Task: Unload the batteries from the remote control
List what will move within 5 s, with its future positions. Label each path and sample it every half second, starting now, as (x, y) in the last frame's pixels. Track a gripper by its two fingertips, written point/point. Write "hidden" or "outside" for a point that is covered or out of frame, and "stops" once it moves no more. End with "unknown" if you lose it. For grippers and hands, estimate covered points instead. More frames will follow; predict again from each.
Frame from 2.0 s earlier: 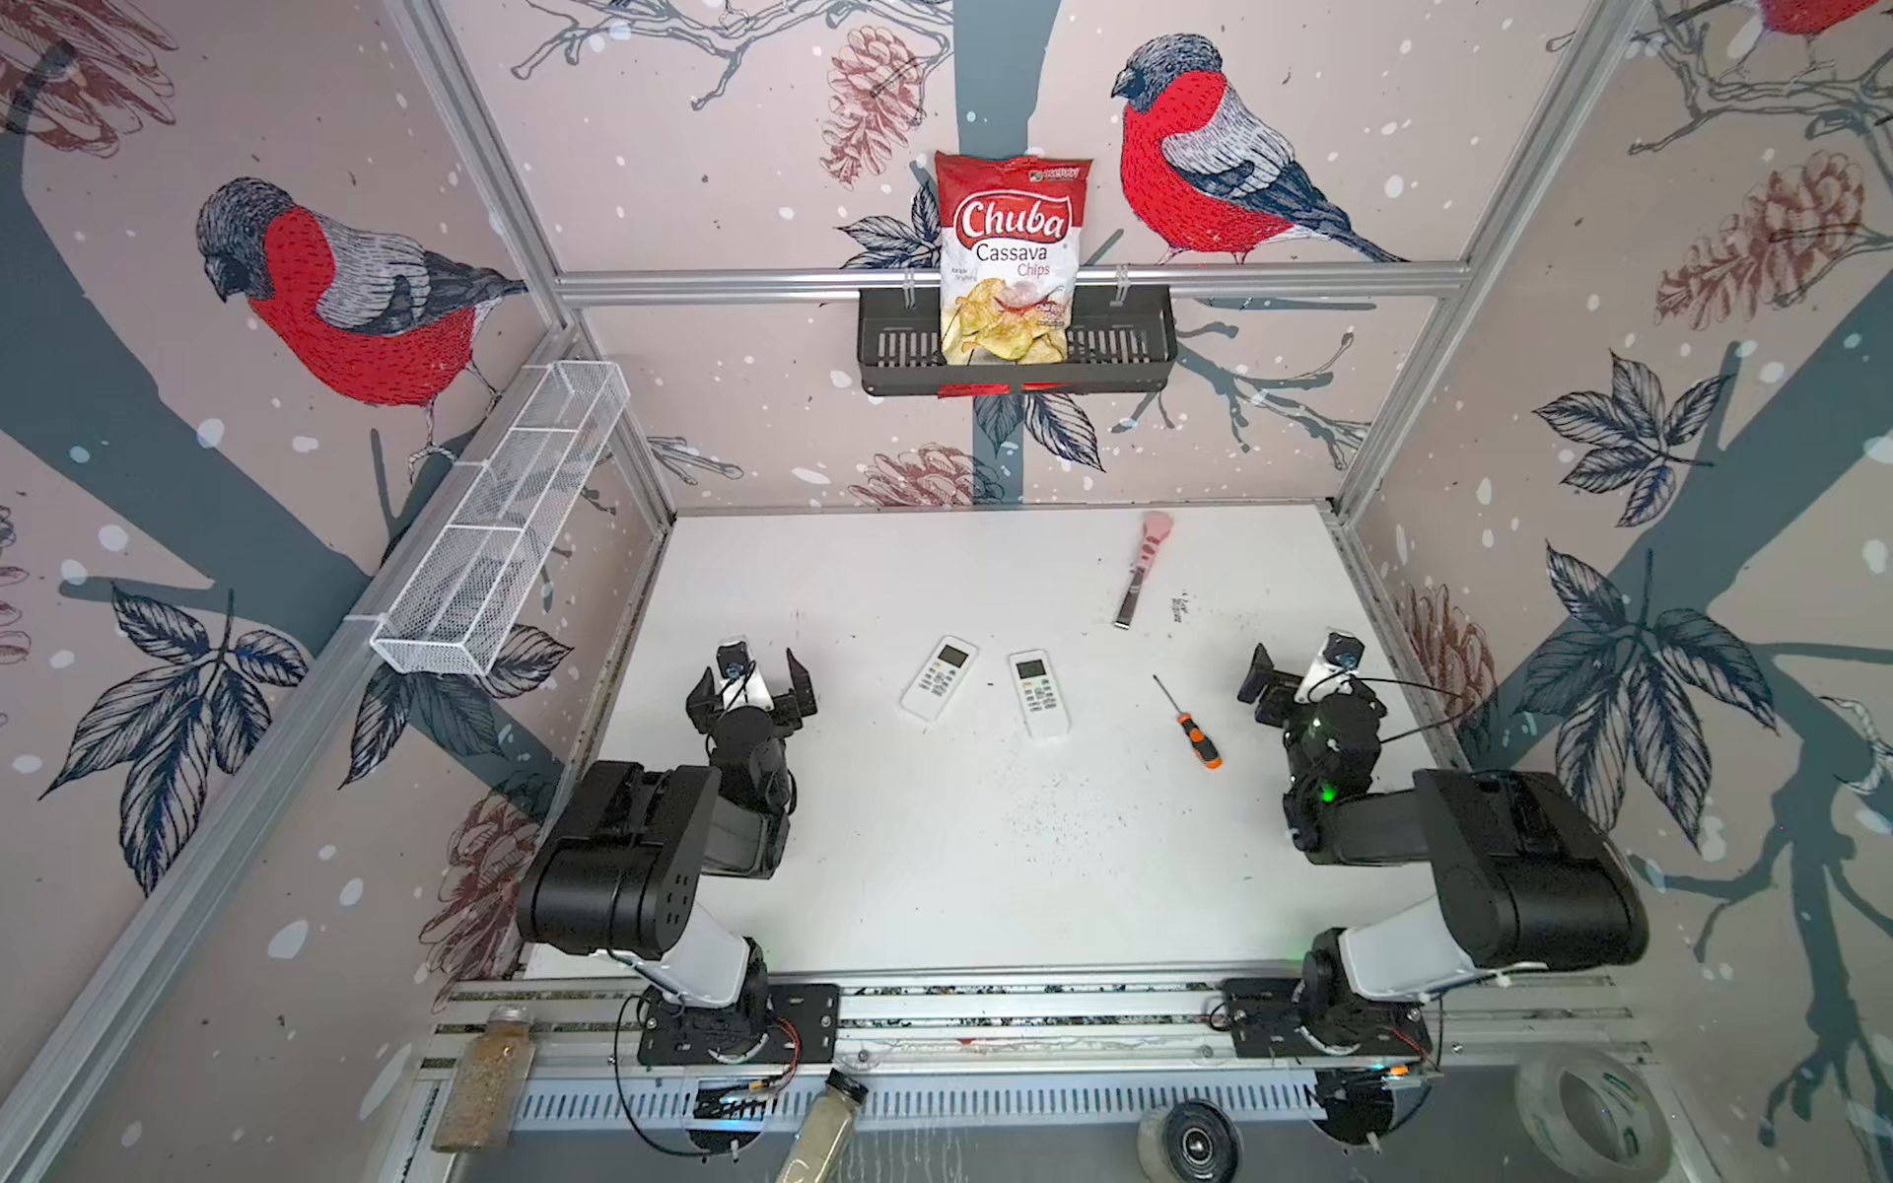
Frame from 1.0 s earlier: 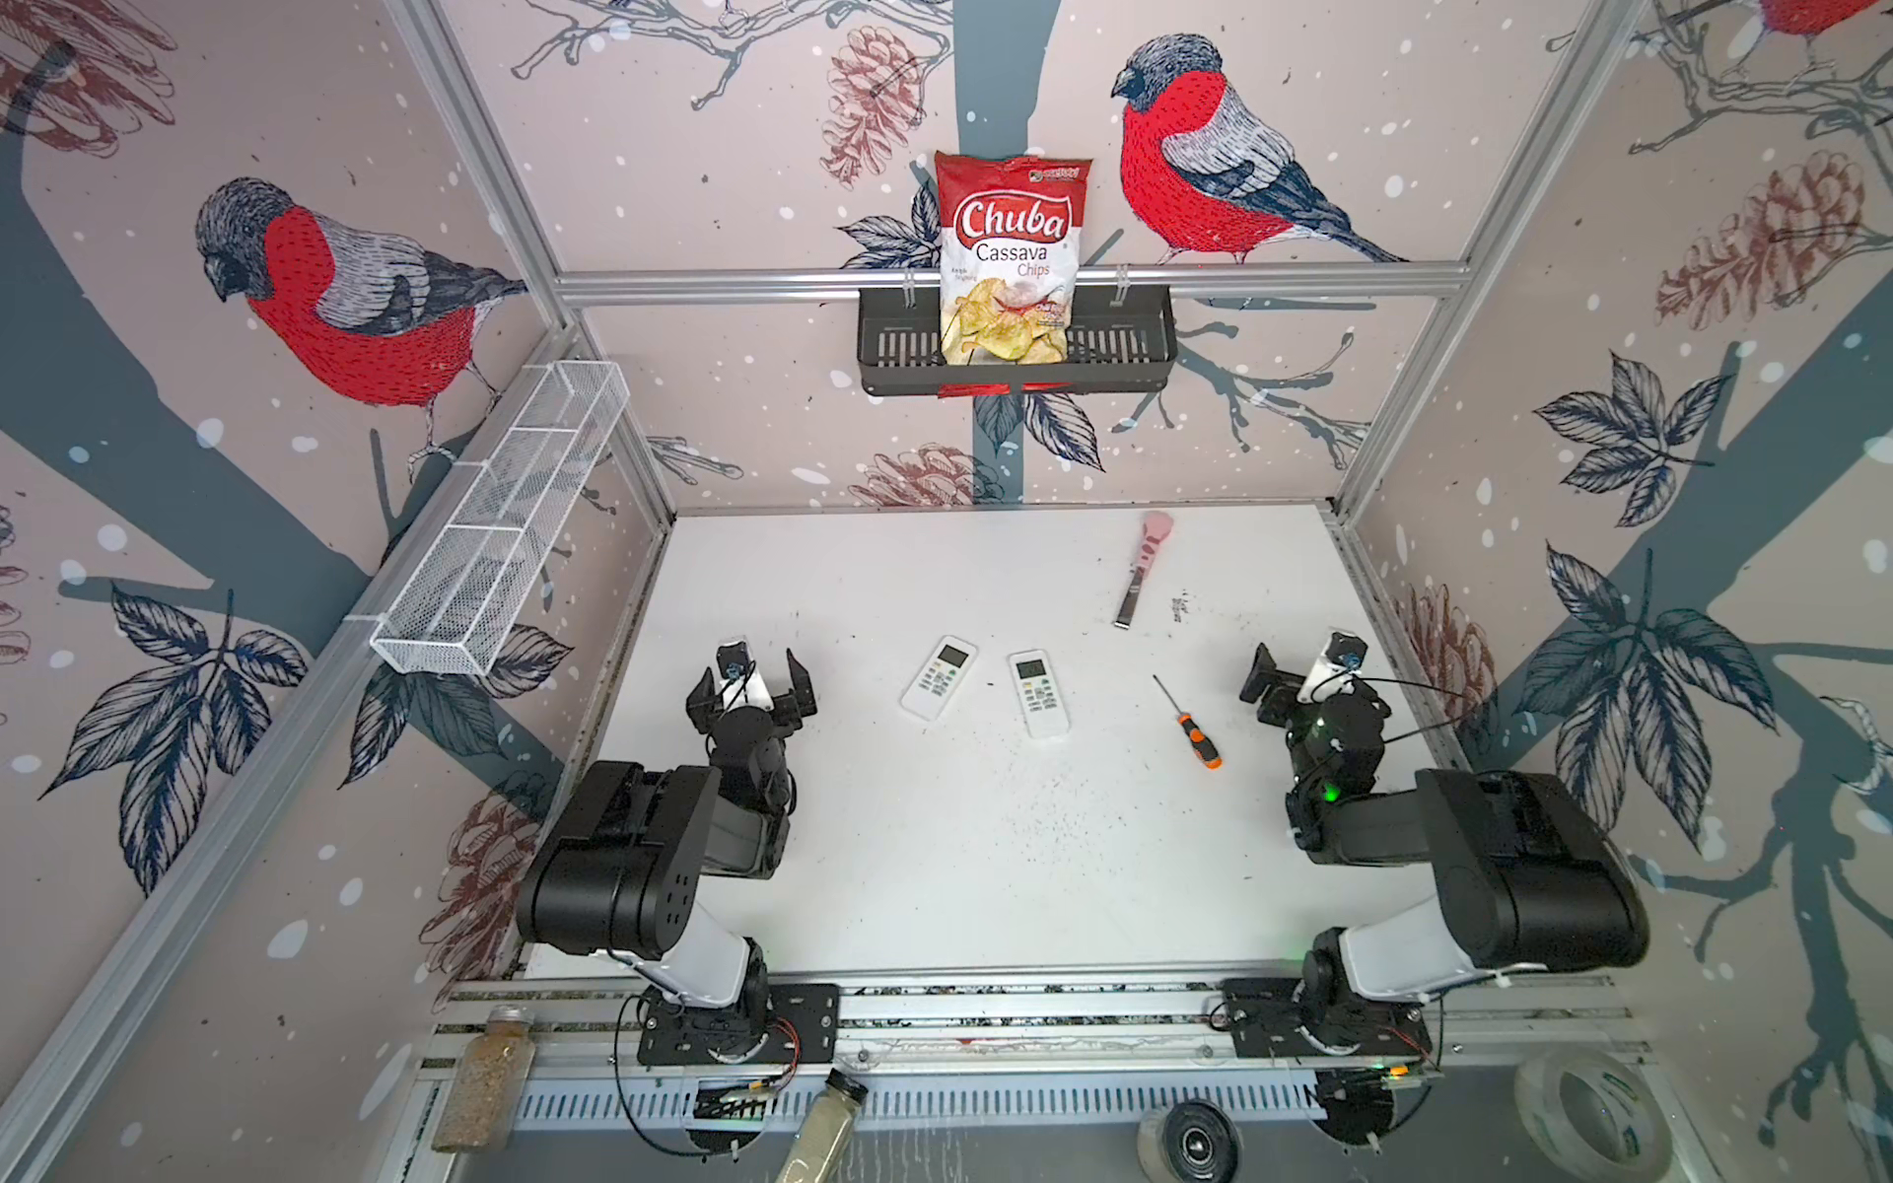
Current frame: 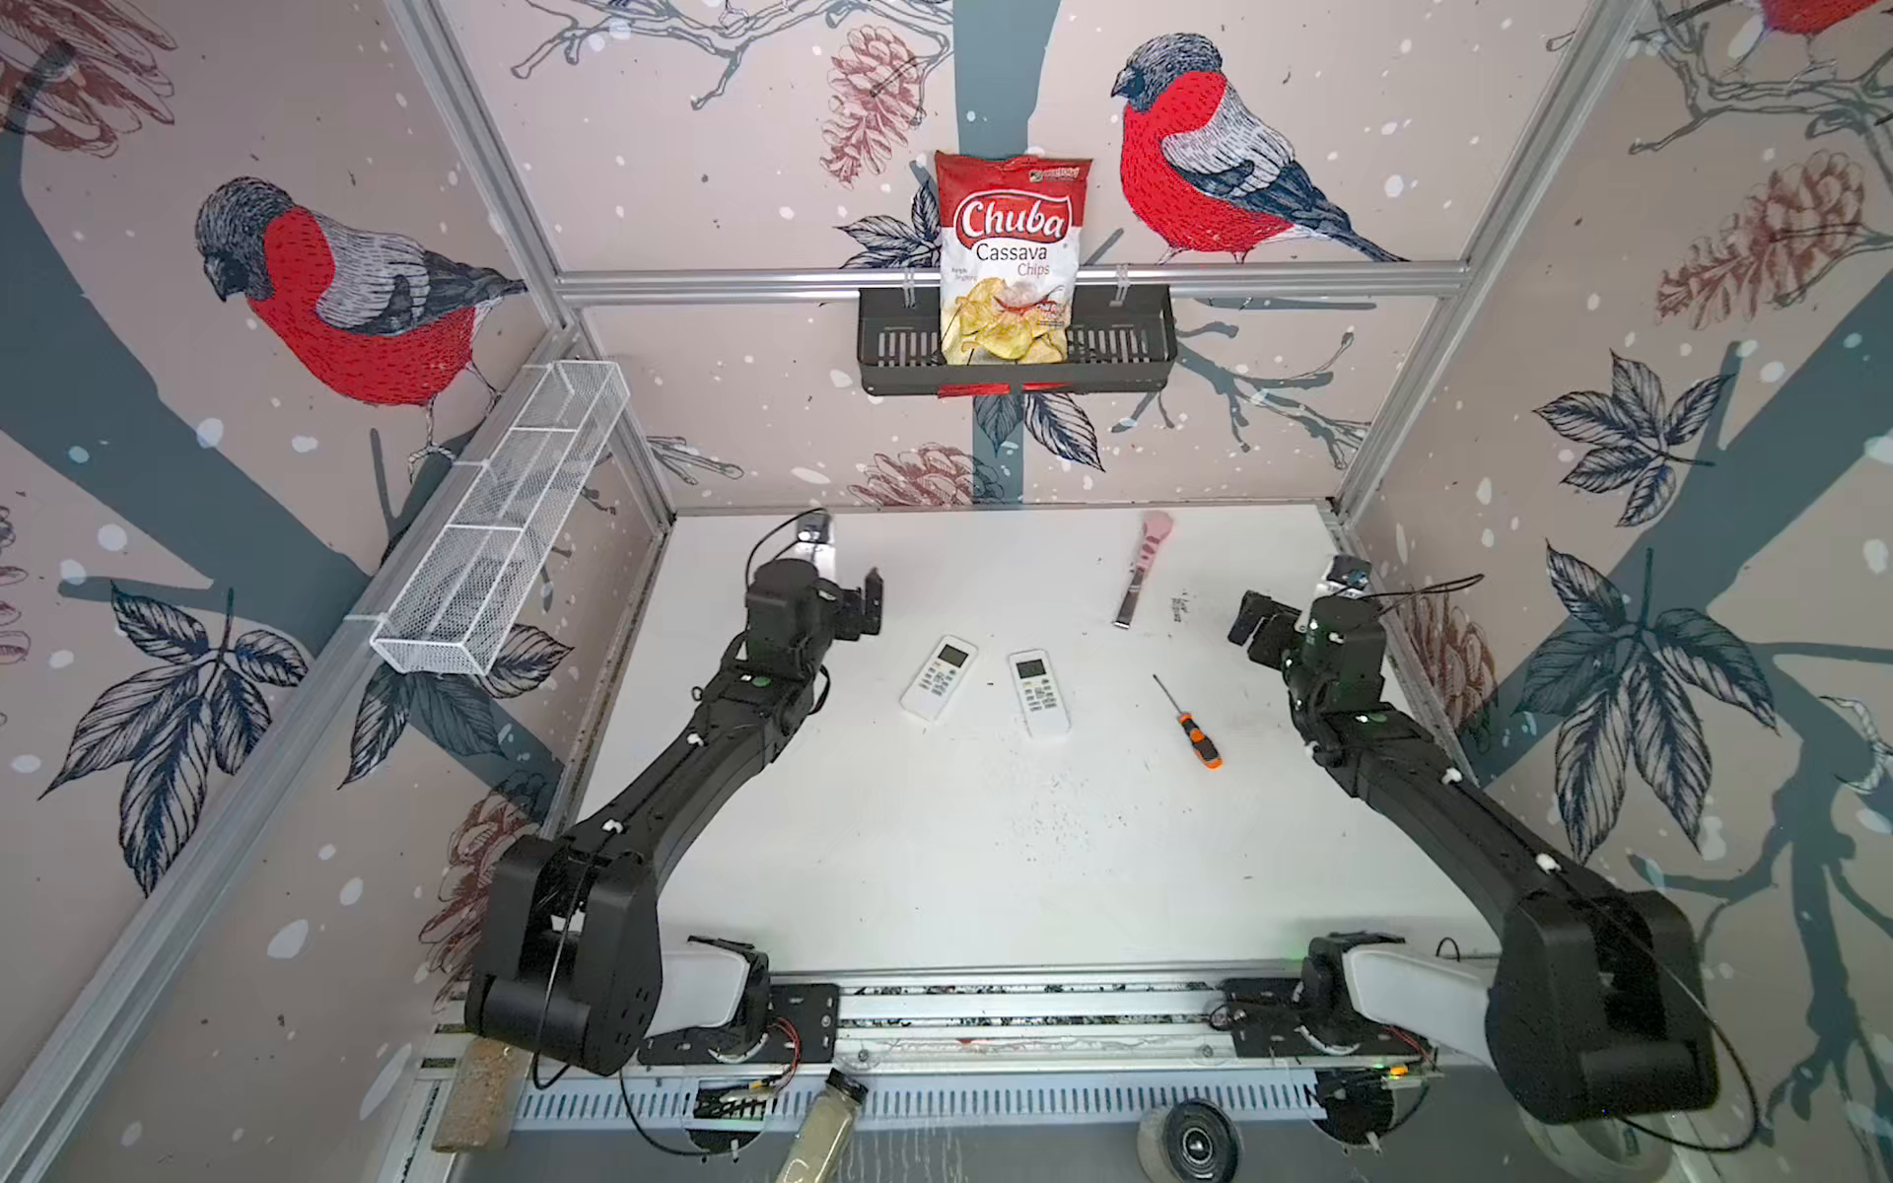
white remote control: (941, 677) (941, 677) (941, 677) (941, 677) (941, 677) (936, 677) (935, 677) (964, 648) (990, 609) (1013, 565) (1021, 550)
robot's left gripper: (798, 564)/(873, 572) (918, 602)/(977, 636) (928, 620)/(978, 654) (933, 640)/(980, 671) (924, 646)/(968, 671) (940, 652)/(970, 668) (941, 652)/(971, 668) (968, 617)/(998, 628) (1011, 595)/(1032, 598) (1025, 531)/(1031, 531) (1029, 517)/(1032, 520)
robot's right gripper: (1248, 596)/(1320, 622) (1207, 632)/(1276, 651) (1199, 635)/(1265, 658) (1197, 636)/(1263, 658) (1186, 637)/(1252, 657) (1186, 634)/(1251, 655) (1181, 634)/(1247, 653) (1176, 628)/(1240, 637) (1123, 625)/(1165, 604) (1097, 595)/(1121, 569) (1065, 555)/(1075, 535)

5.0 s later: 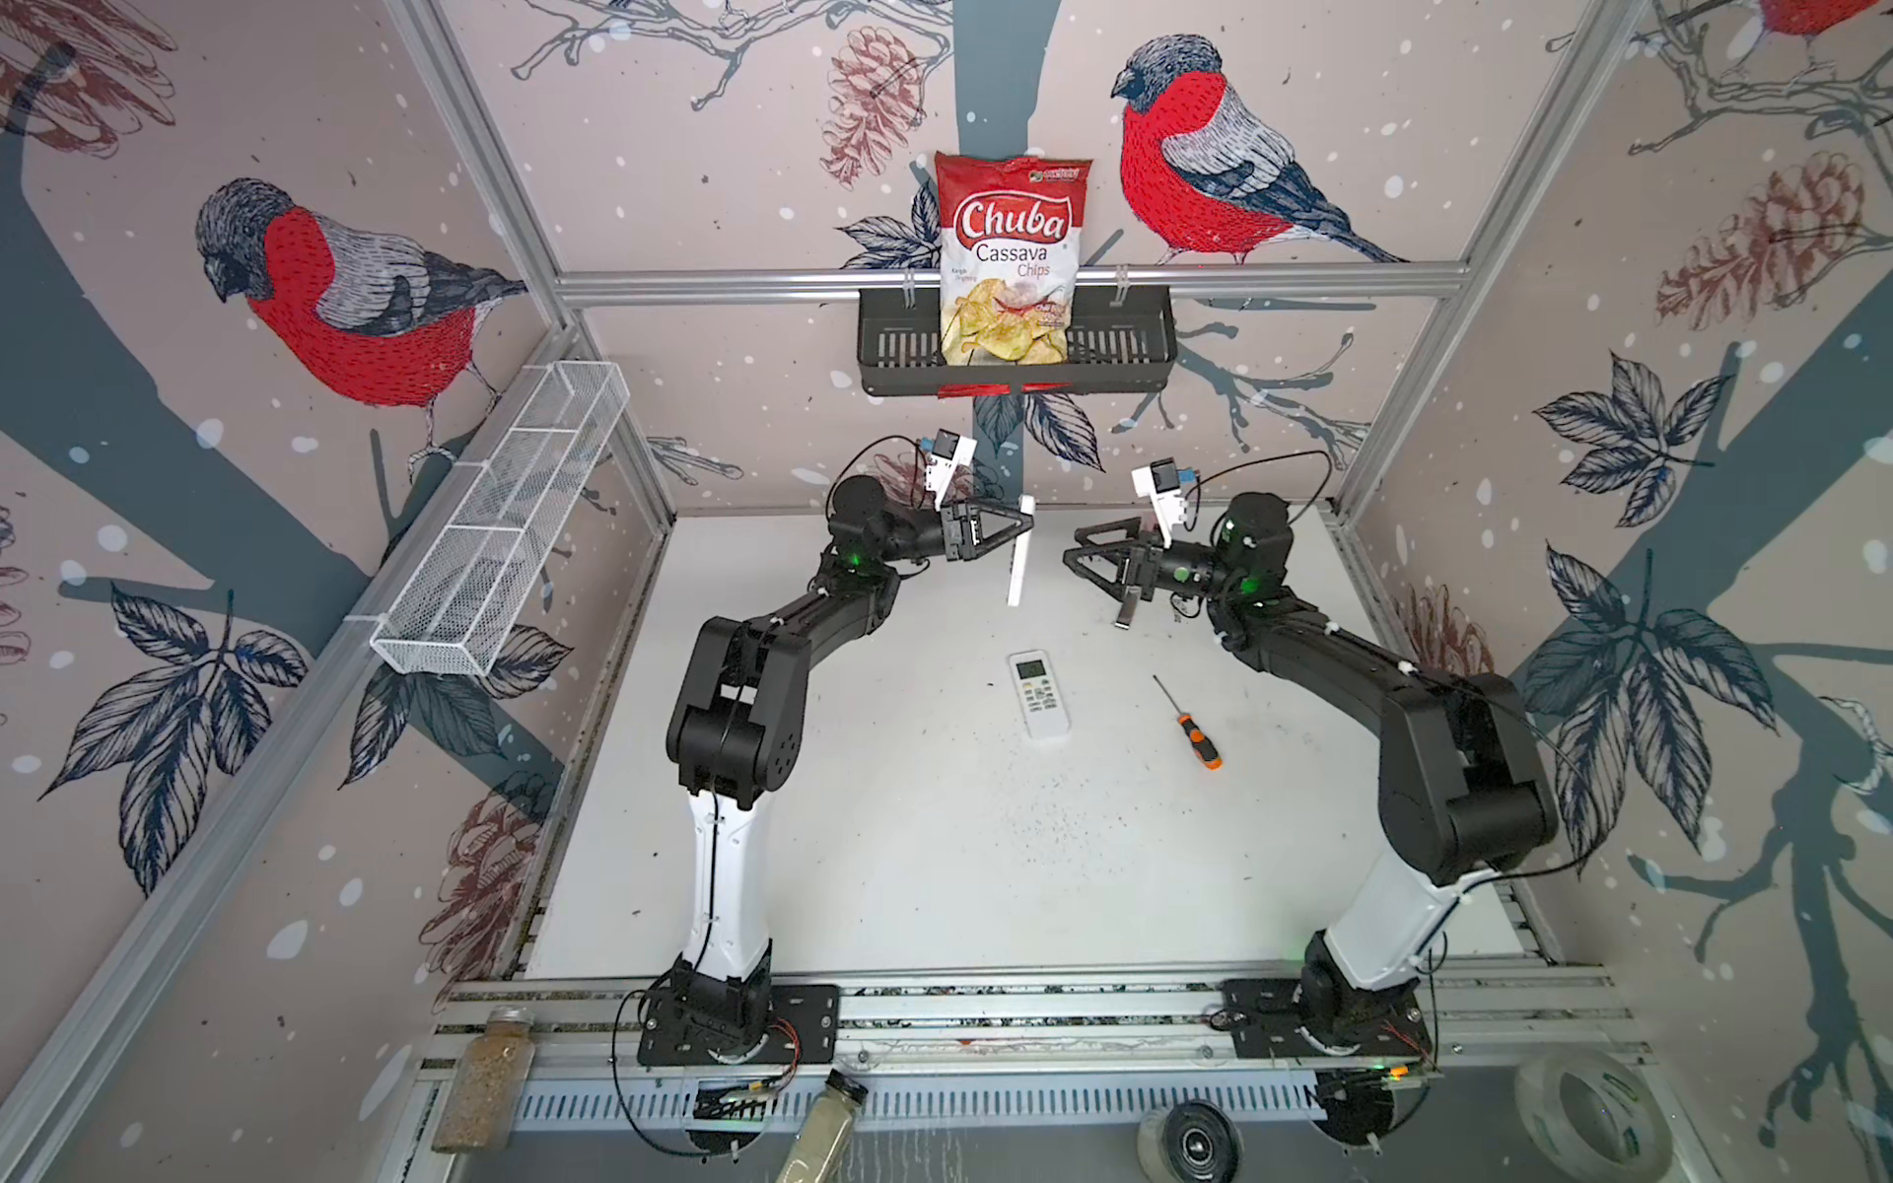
white remote control: (1021, 550) (1017, 559) (1025, 560) (1030, 562) (1032, 565) (1032, 565) (1037, 565) (1057, 552) (1075, 578) stops
robot's left gripper: (1029, 517)/(1032, 520) (1026, 525)/(1030, 529) (1034, 522)/(1038, 528) (1039, 528)/(1044, 534) (1039, 531)/(1044, 537) (1039, 531)/(1045, 538) (1021, 516)/(1040, 526) (922, 589)/(977, 604) (946, 651)/(1007, 668) (987, 636)/(1043, 653) (1032, 615)/(1076, 630)
robot's right gripper: (1065, 555)/(1075, 535) (1033, 558)/(1041, 540) (1024, 564)/(1029, 548) (1025, 561)/(1025, 547) (1025, 562)/(1025, 551) (1026, 561)/(1025, 552) (1033, 559)/(1032, 550) (1051, 513)/(1061, 521) (1075, 558)/(1093, 579) (1077, 577)/(1095, 599) (1077, 573)/(1094, 595)

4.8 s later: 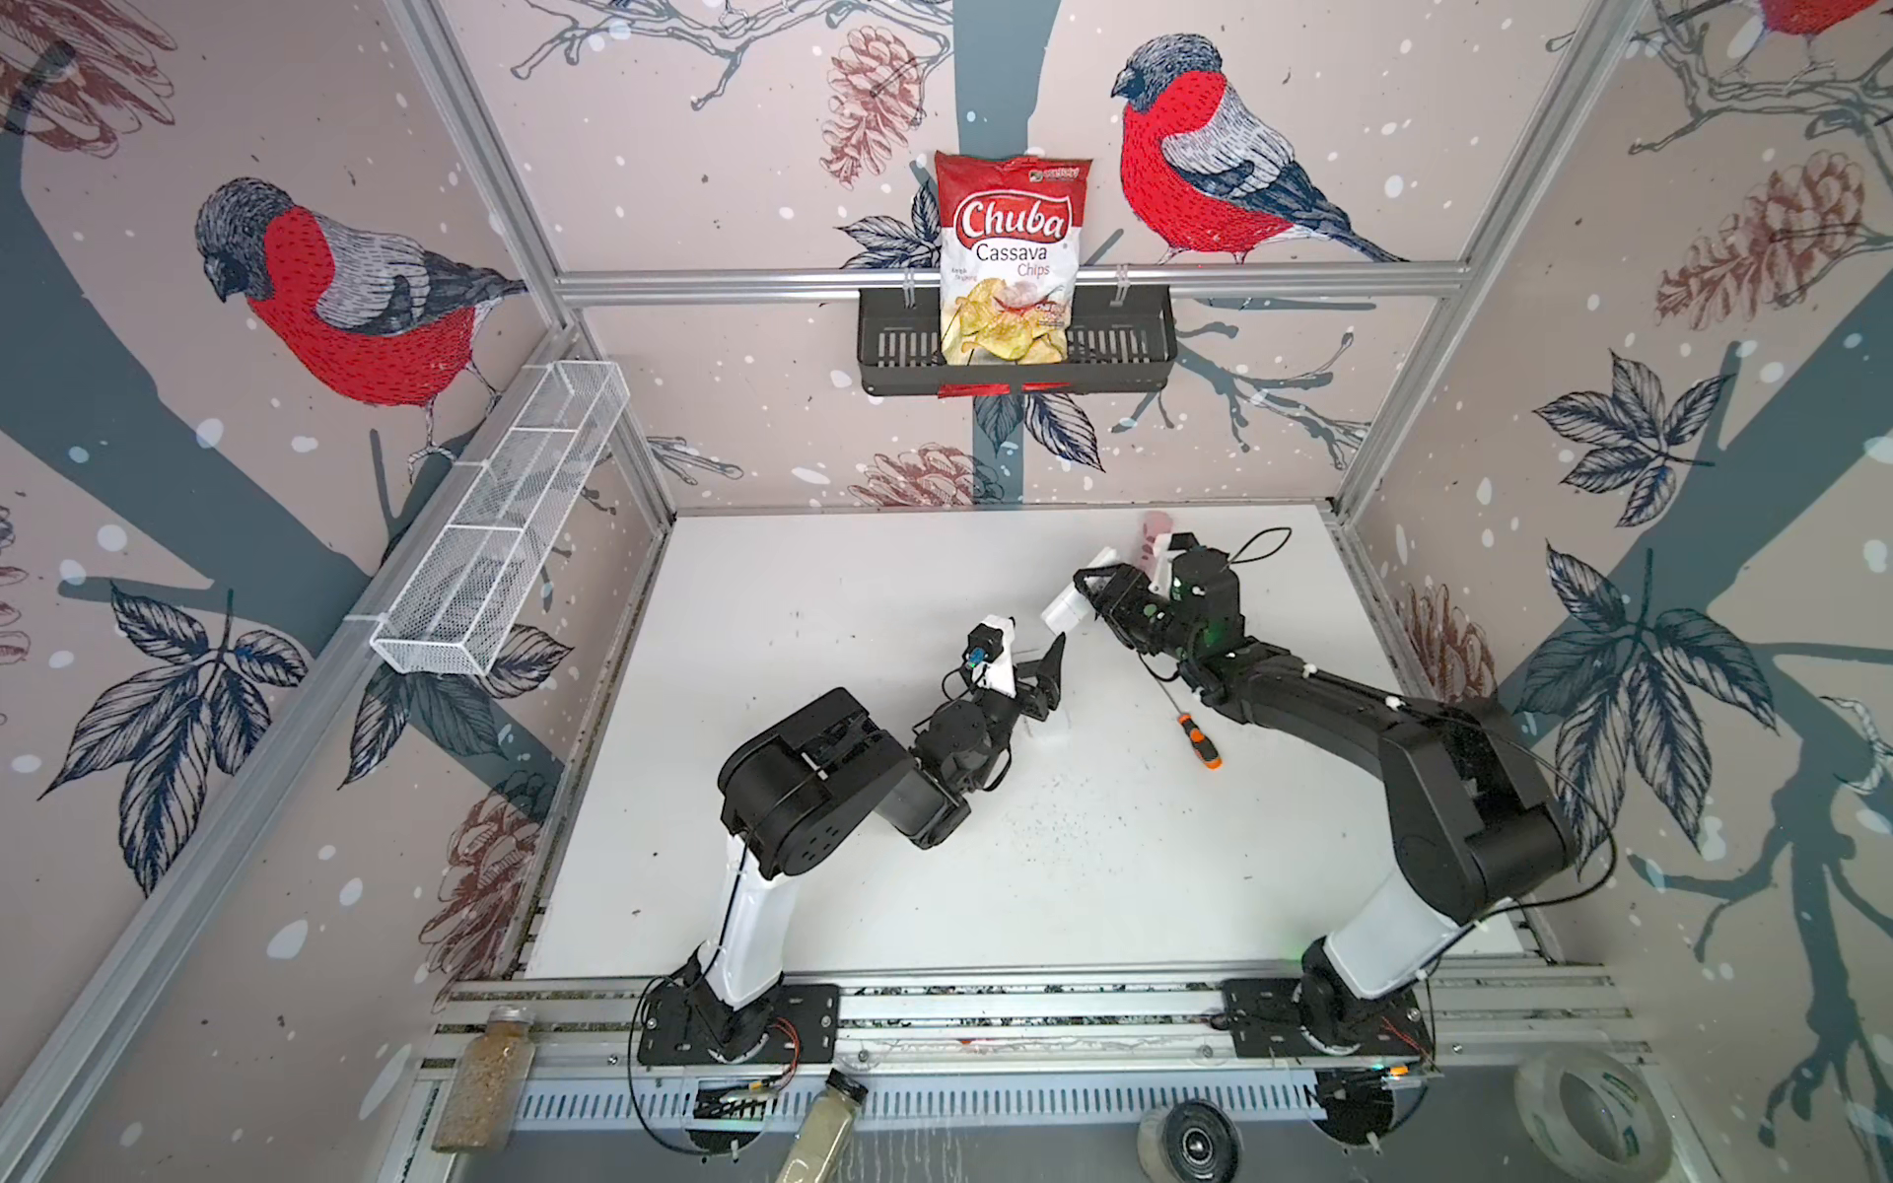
robot's left gripper: (1017, 621)/(1064, 636) (1046, 613)/(1080, 624) (1047, 613)/(1067, 619) (1053, 618)/(1068, 623) (1060, 609)/(1078, 615) (1063, 615)/(1078, 620) (1060, 628)/(1074, 634) (1056, 633)/(1068, 638) (1064, 630)/(1073, 634) (1073, 636)/(1079, 638) (1075, 643)/(1080, 645)

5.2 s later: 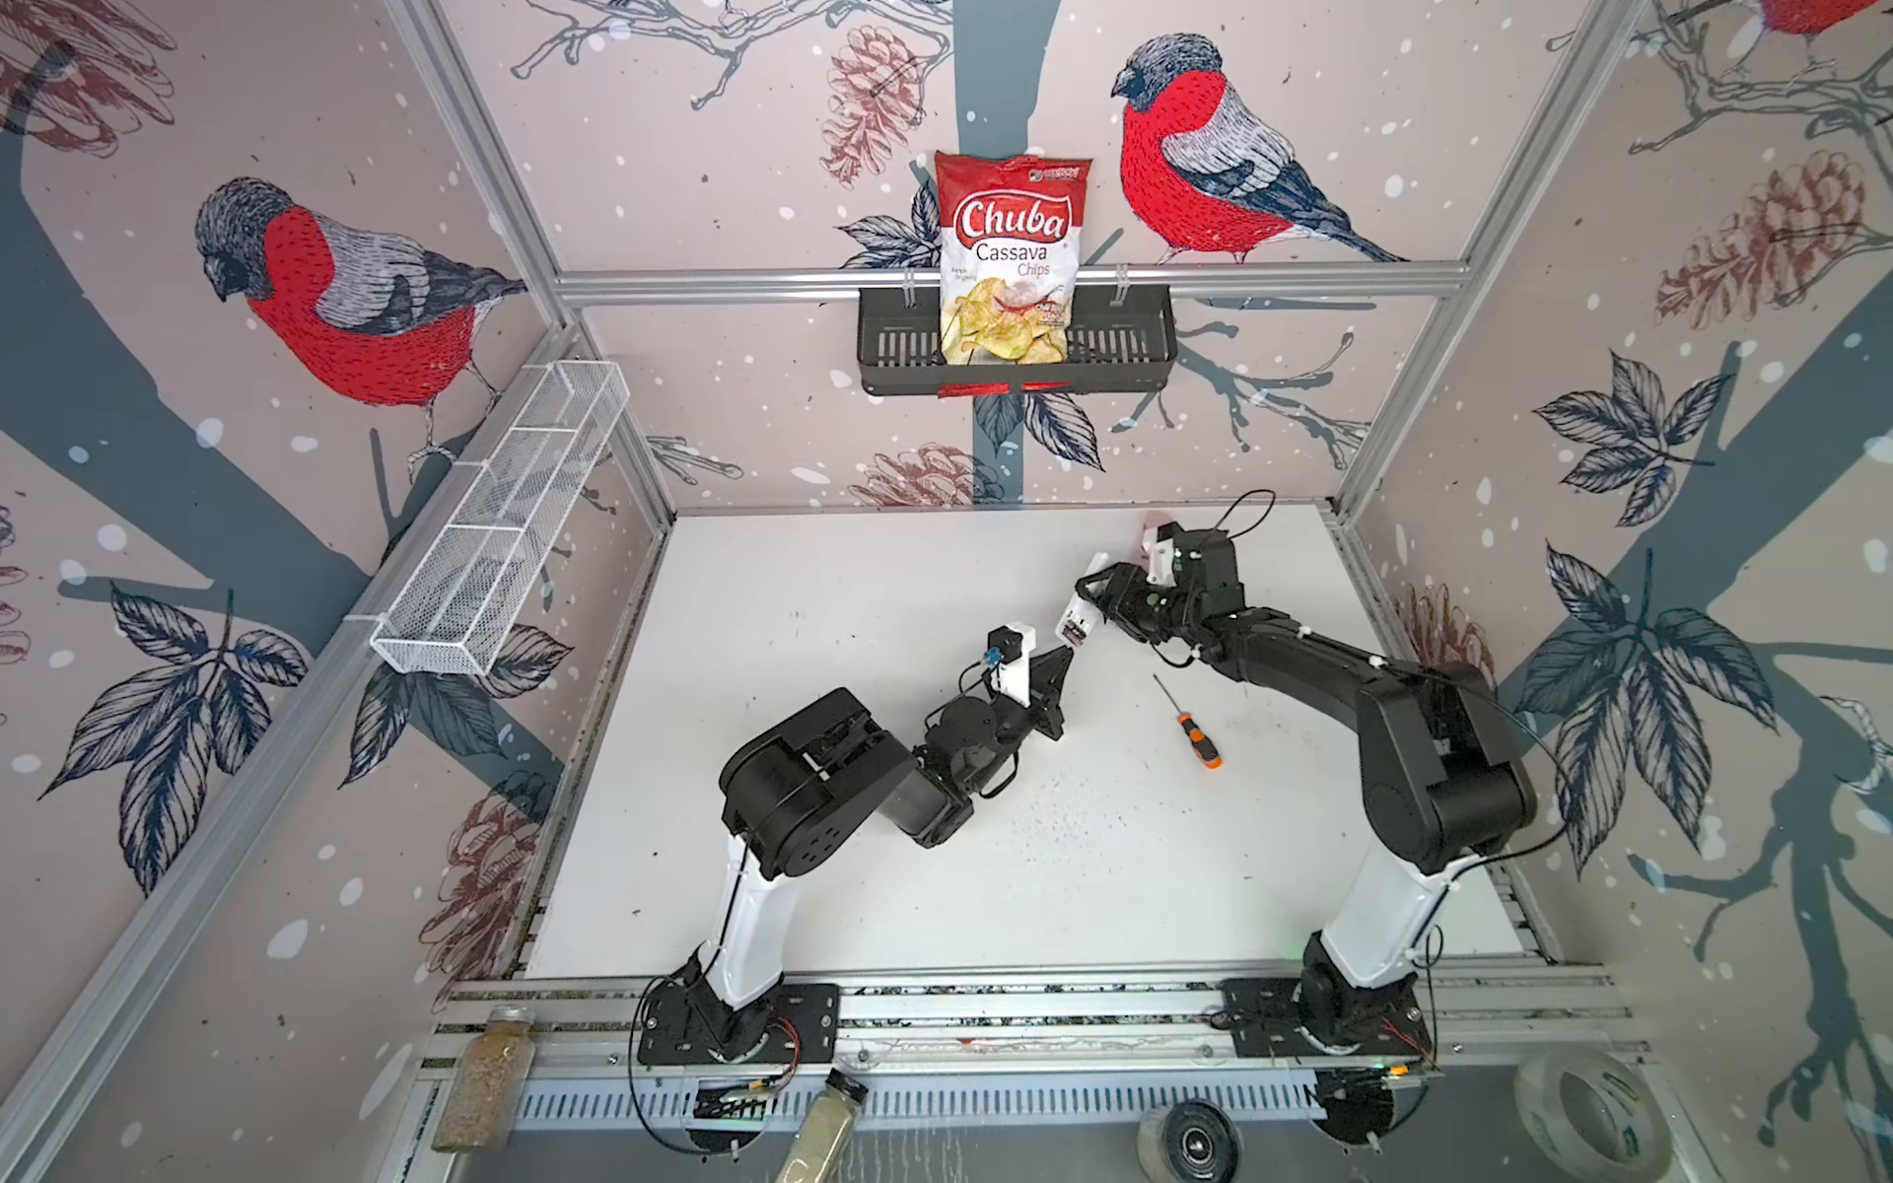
white remote control: (1085, 597) (1085, 600) (1085, 651) (1088, 659) stops
white battery cover: (1056, 651) (1035, 657) (985, 757) stops
robot's left gripper: (1068, 649)/(1073, 652) (988, 619)/(1051, 636) (955, 646)/(1022, 657) (947, 677)/(1012, 686) (949, 673)/(1014, 682) (955, 660)/(1020, 667) (973, 654)/(1039, 665) (992, 659)/(1056, 673) (983, 659)/(1045, 671) (970, 669)/(1032, 681) (962, 661)/(1020, 670)
robot's right gripper: (1079, 584)/(1100, 602) (1071, 592)/(1100, 603) (1065, 645)/(1099, 644) (1072, 666)/(1107, 660) (1072, 670)/(1106, 664) (1064, 660)/(1106, 655) (1121, 674)/(1158, 672) (1170, 724)/(1209, 729) (1180, 728)/(1212, 733) (1181, 733)/(1201, 735) (1162, 716)/(1176, 717)

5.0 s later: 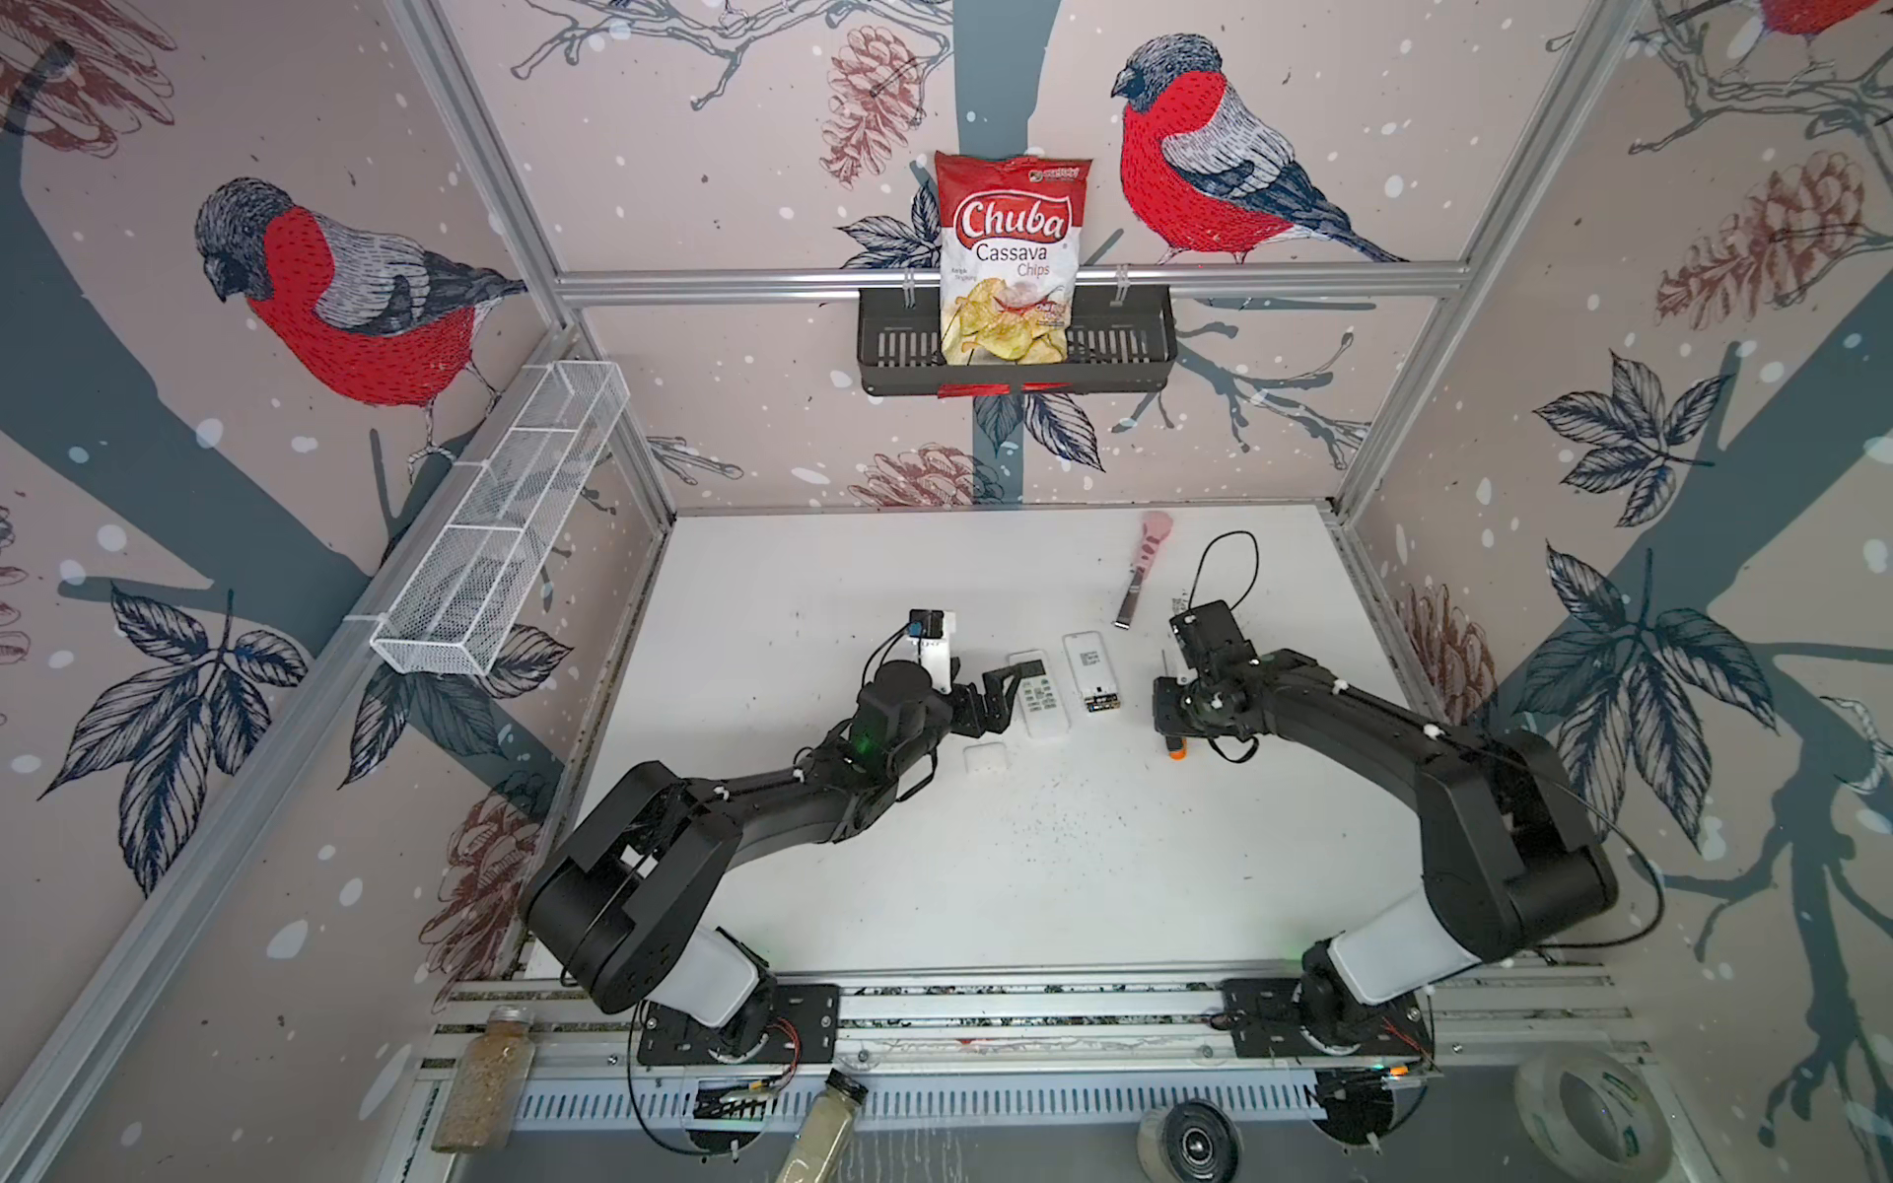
orange and black screwdriver: (1171, 713) (1074, 683) (1041, 680) (1035, 679) (1029, 678) (1024, 678) (1019, 680) (1014, 673) (1006, 631) (1005, 599) (1002, 594)
robot's left gripper: (962, 661)/(1020, 670) (975, 651)/(1010, 654) (1003, 655)/(1020, 657) (1009, 643)/(1015, 645) (1011, 644)/(1012, 644) (1006, 647)/(1014, 649) (1009, 649)/(1013, 649) (1010, 648)/(1011, 649) (992, 594)/(992, 595) (989, 564)/(989, 564) (986, 565)/(986, 565)
robot's right gripper: (1162, 716)/(1176, 717) (1064, 683)/(1077, 680) (1030, 685)/(1042, 681) (1017, 690)/(1027, 684) (1018, 685)/(1028, 680) (1018, 684)/(1027, 678) (1010, 691)/(1020, 685) (1007, 692)/(1026, 681) (1055, 666)/(1078, 656) (1033, 634)/(1042, 626) (1009, 600)/(1007, 601)

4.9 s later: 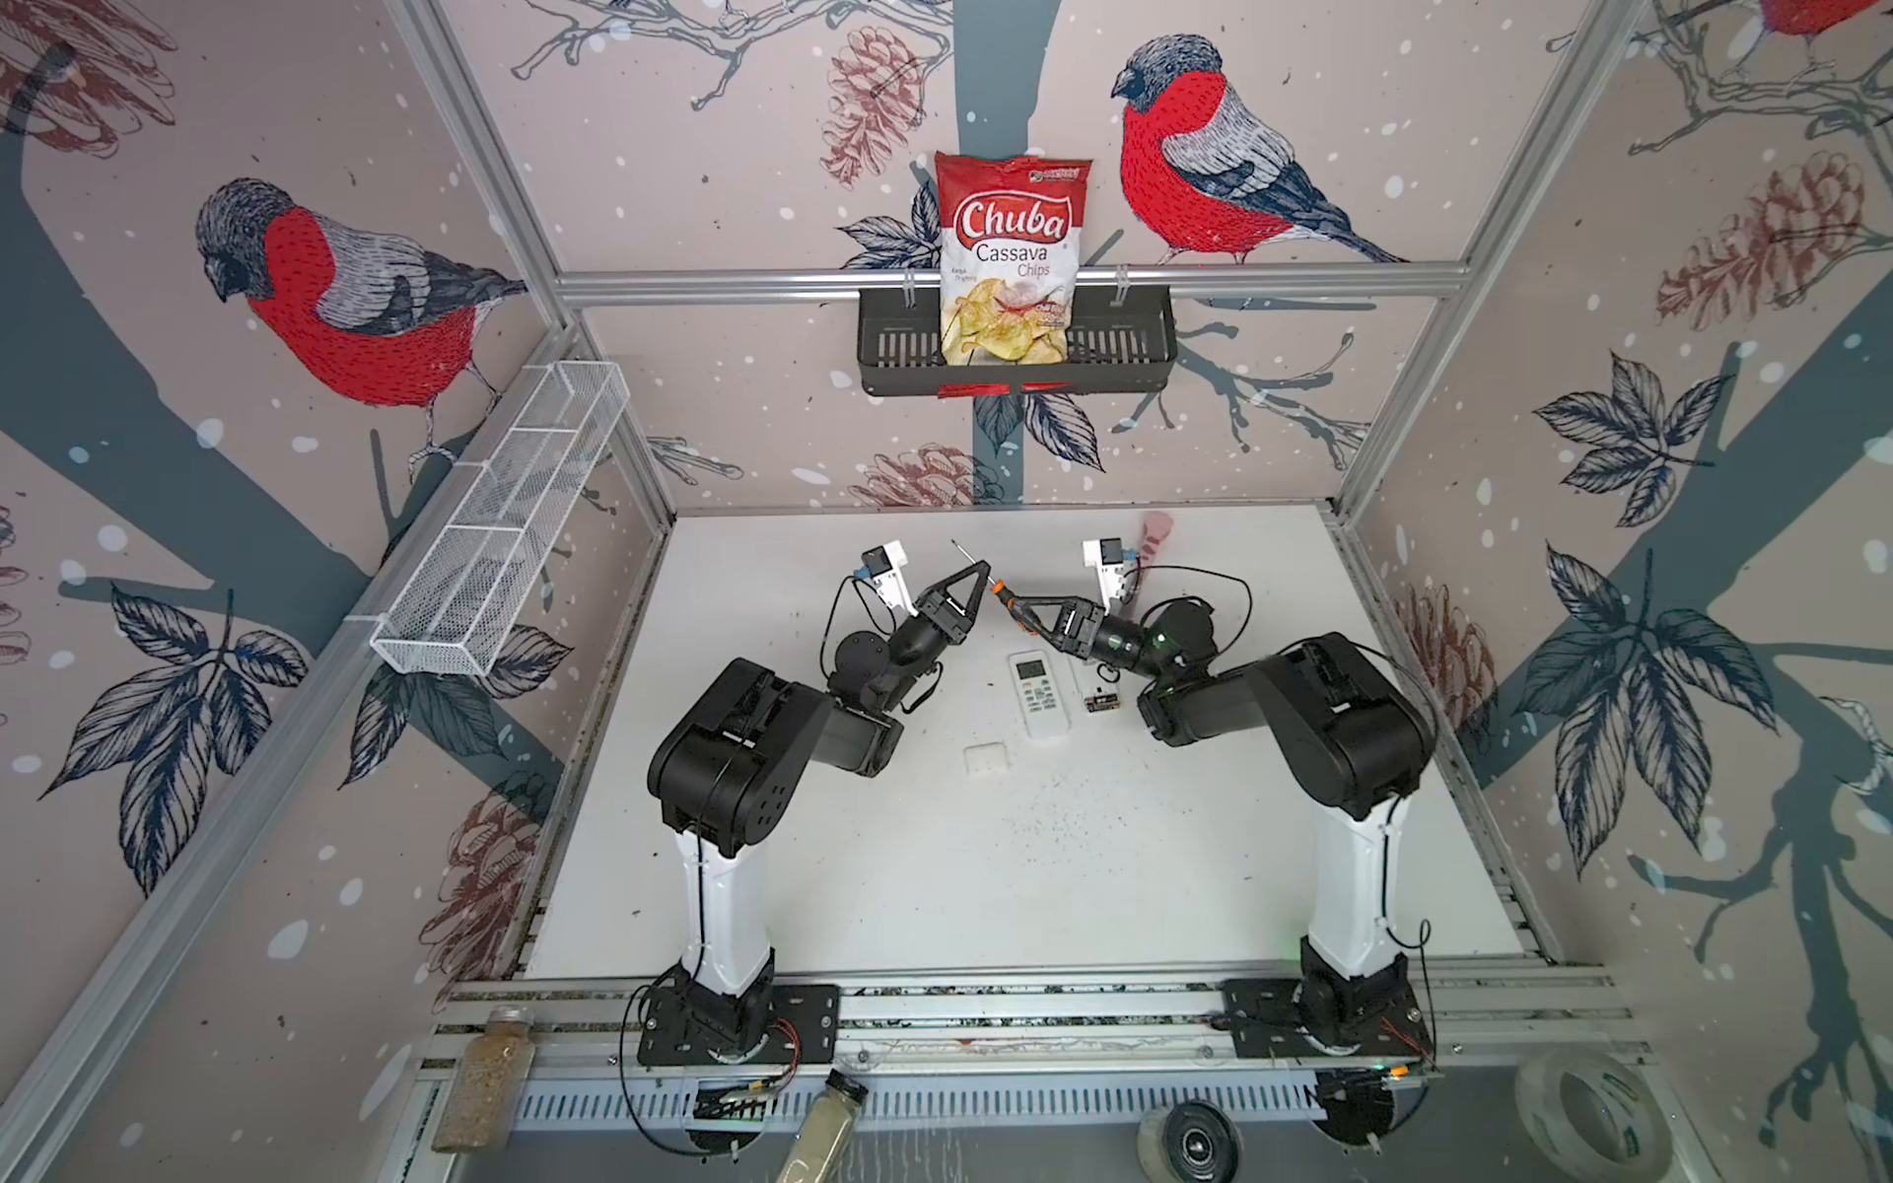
orange and black screwdriver: (1003, 594) (1000, 594) (1000, 594) (1002, 594) (1004, 594) (1007, 596) (1011, 597) (1015, 597) (1020, 597) (1032, 592) (1071, 589)
robot's right gripper: (1013, 604)/(1013, 603) (998, 599)/(992, 606) (992, 599)/(988, 604) (999, 597)/(996, 601) (1004, 589)/(1000, 596) (1003, 589)/(997, 598) (1006, 589)/(1000, 599) (1002, 589)/(997, 599) (1010, 588)/(1006, 596) (1014, 588)/(1011, 593) (1061, 578)/(1059, 581)

